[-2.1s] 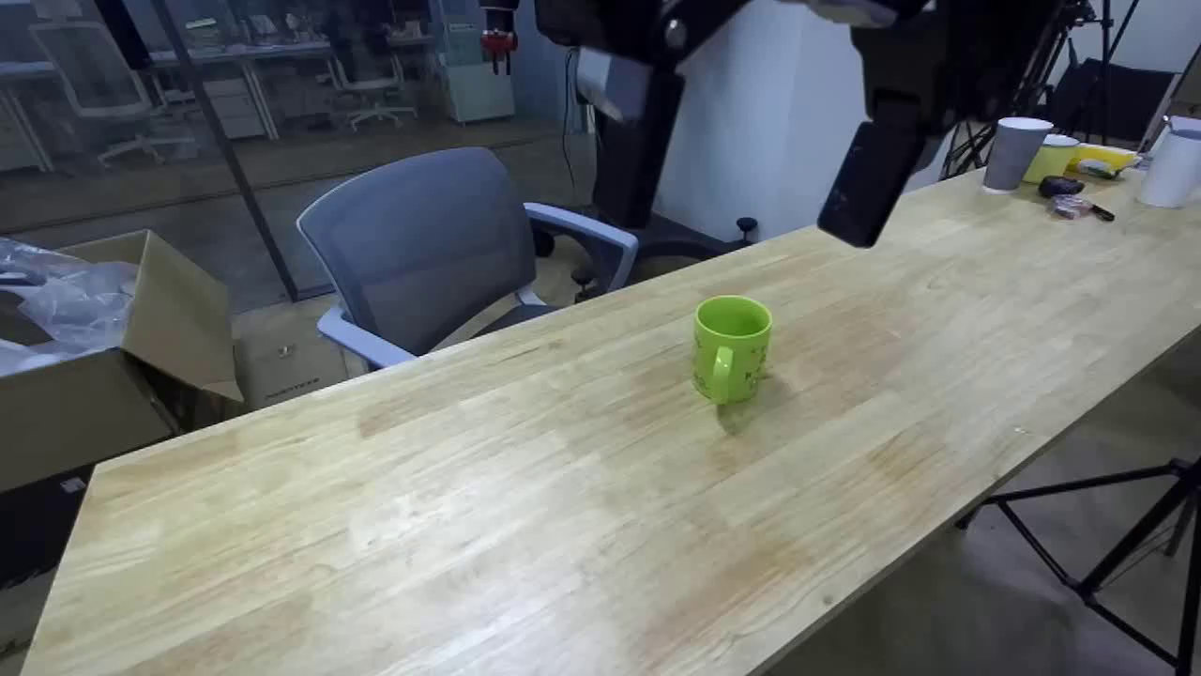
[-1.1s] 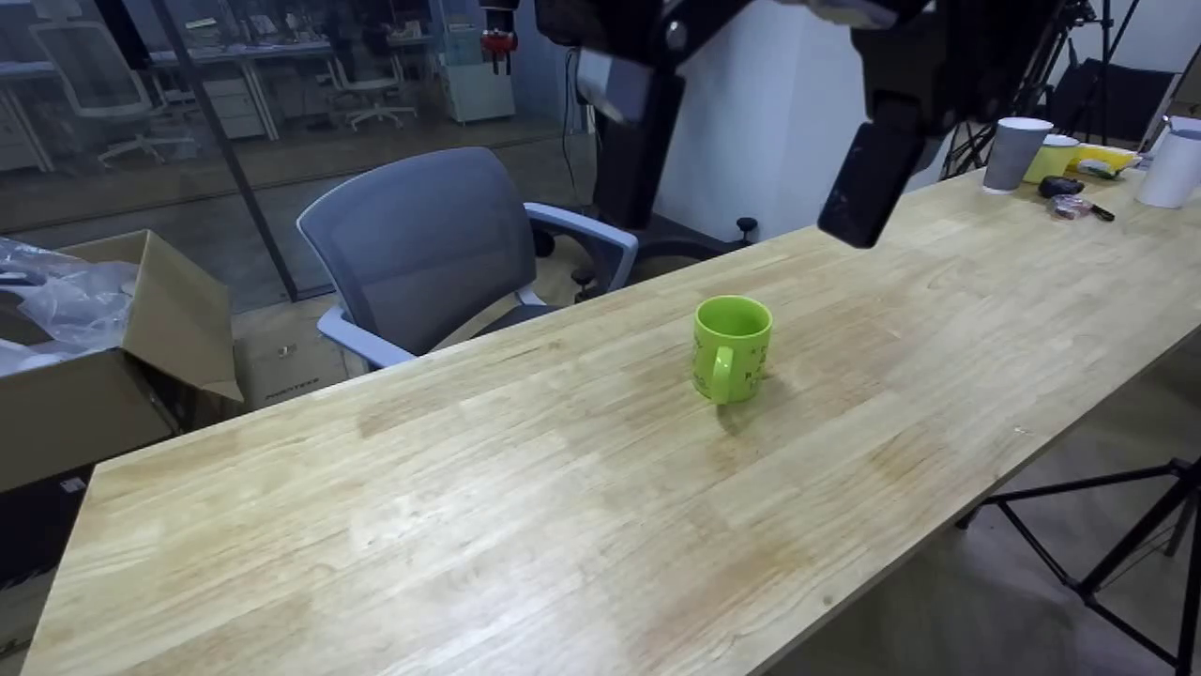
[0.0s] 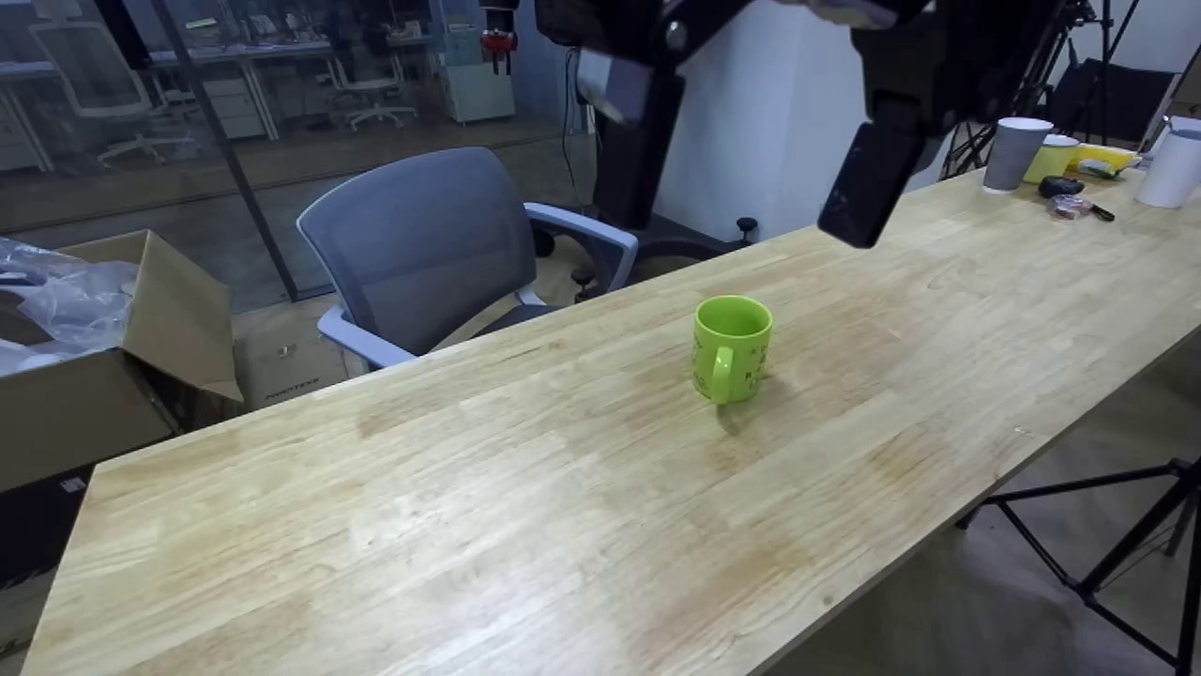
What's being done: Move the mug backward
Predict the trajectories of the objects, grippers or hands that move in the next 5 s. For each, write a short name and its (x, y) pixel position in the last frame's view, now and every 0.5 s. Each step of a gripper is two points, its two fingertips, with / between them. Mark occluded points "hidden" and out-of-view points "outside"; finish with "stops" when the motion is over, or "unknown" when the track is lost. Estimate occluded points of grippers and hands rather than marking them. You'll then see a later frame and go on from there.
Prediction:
gripper: (838, 225)/(629, 203) (838, 225)/(629, 203) (841, 223)/(636, 203) (886, 173)/(730, 171) (916, 71)/(787, 54) (910, 19)/outside outside outside (797, 5)/outside (797, 5)/outside (787, 42)/(694, 24)

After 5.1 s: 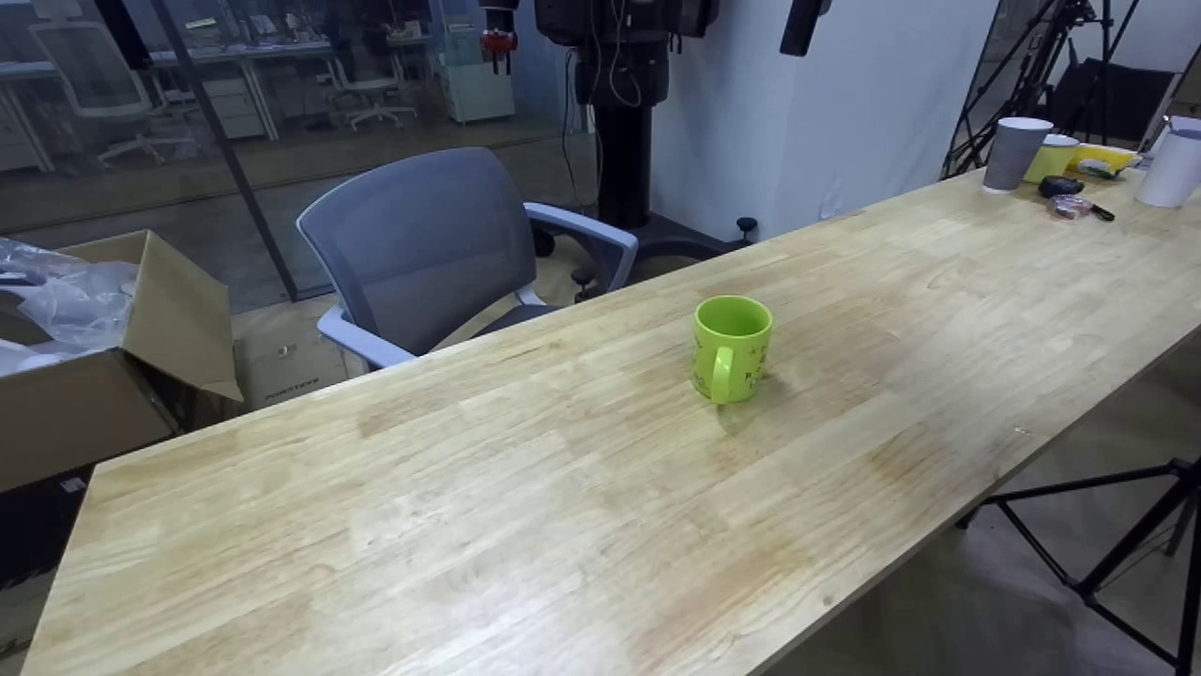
gripper: (787, 55)/(695, 39) (794, 137)/(707, 128) (821, 205)/(737, 204) (840, 231)/(764, 244) (856, 234)/(781, 256) (861, 226)/(786, 251) (861, 225)/(786, 251) (860, 228)/(786, 254) (838, 250)/(768, 276) (820, 270)/(754, 295) (813, 271)/(749, 296)

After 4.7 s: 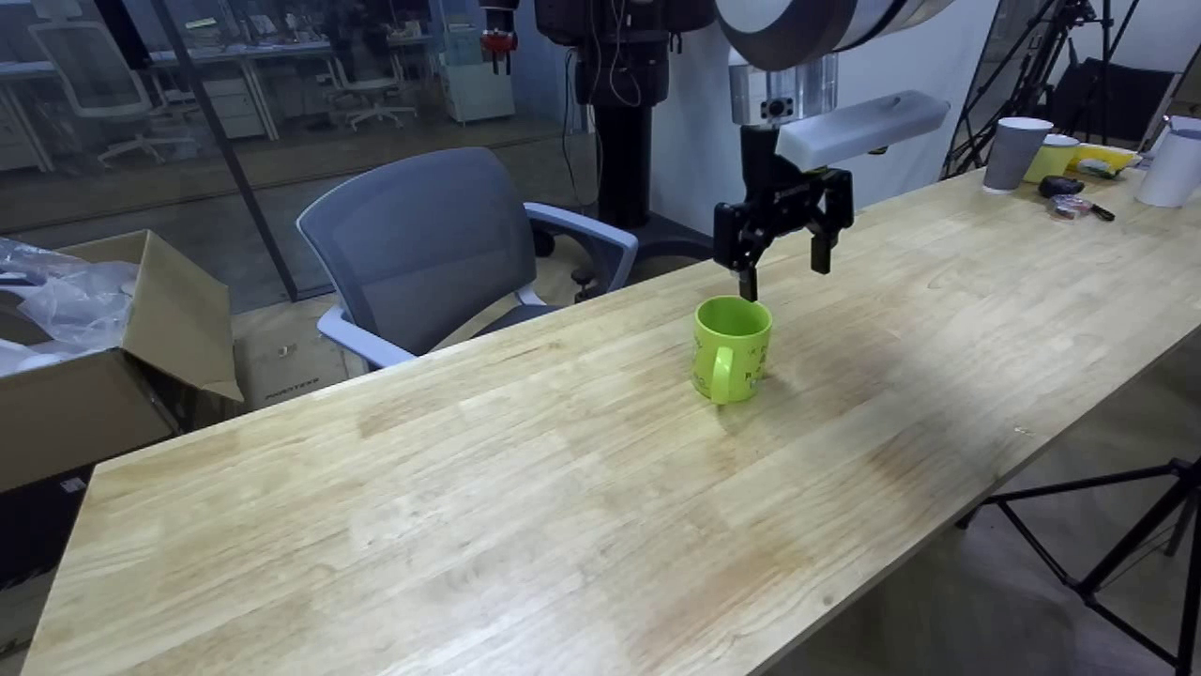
green mug: (732, 349) (732, 349) (732, 349) (732, 349) (732, 349) (732, 349) (743, 350) (752, 351) (756, 346) (758, 331) (749, 310)
gripper: (817, 273)/(752, 298) (811, 269)/(747, 293) (809, 276)/(745, 298) (809, 288)/(744, 308) (814, 302)/(748, 319) (819, 314)/(755, 331) (799, 326)/(768, 335) (786, 329)/(779, 331) (788, 327)/(781, 329) (796, 308)/(789, 310) (782, 287)/(775, 289)

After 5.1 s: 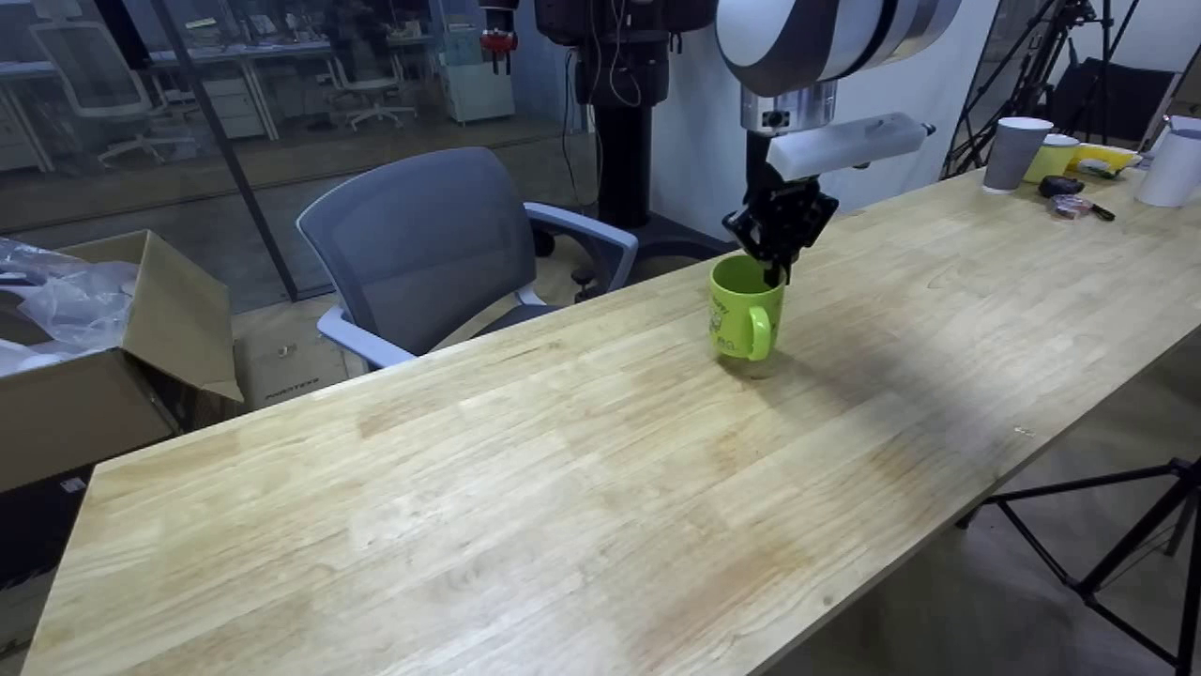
green mug: (745, 306) (756, 299) (777, 294) (816, 291) (846, 293) (862, 301) (879, 309) (888, 319) (894, 334) (898, 343) (898, 345)
gripper: (779, 283)/(772, 285) (781, 279)/(774, 281) (809, 272)/(802, 274) (855, 269)/(847, 271) (891, 271)/(883, 271) (914, 283)/(906, 284) (927, 292)/(919, 292) (933, 300)/(925, 300) (941, 319)/(933, 319) stops

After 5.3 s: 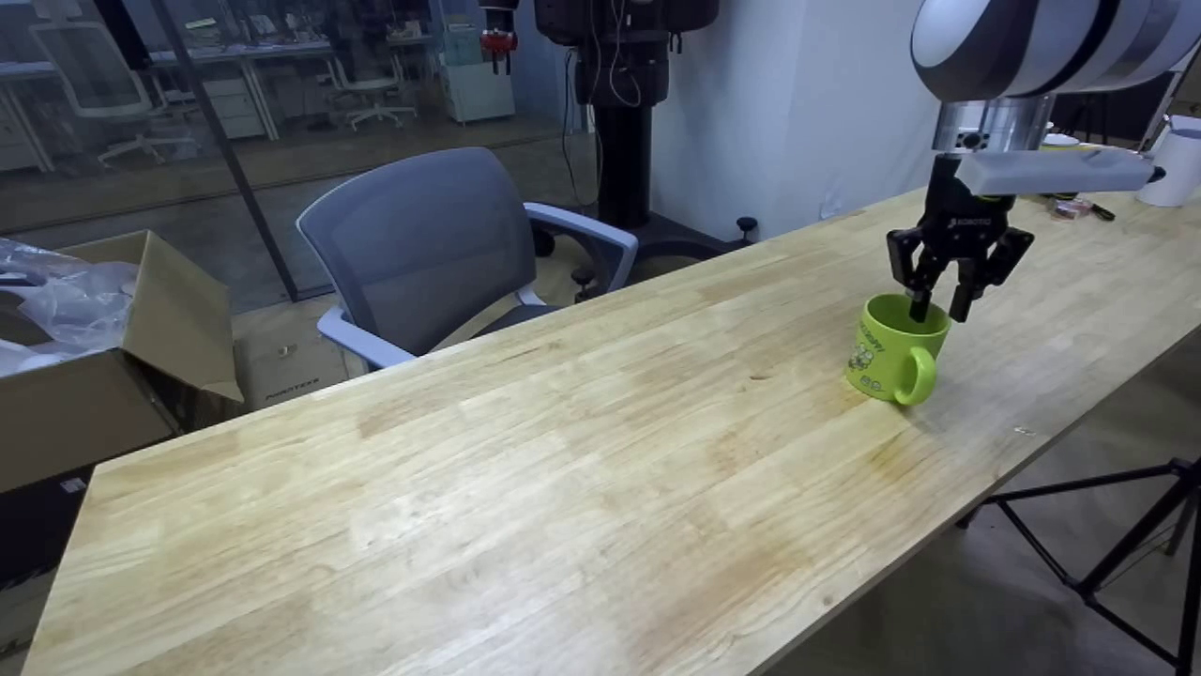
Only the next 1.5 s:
gripper: (956, 319)/(921, 320) (975, 299)/(902, 302) (960, 229)/(882, 235) (954, 180)/(873, 189)

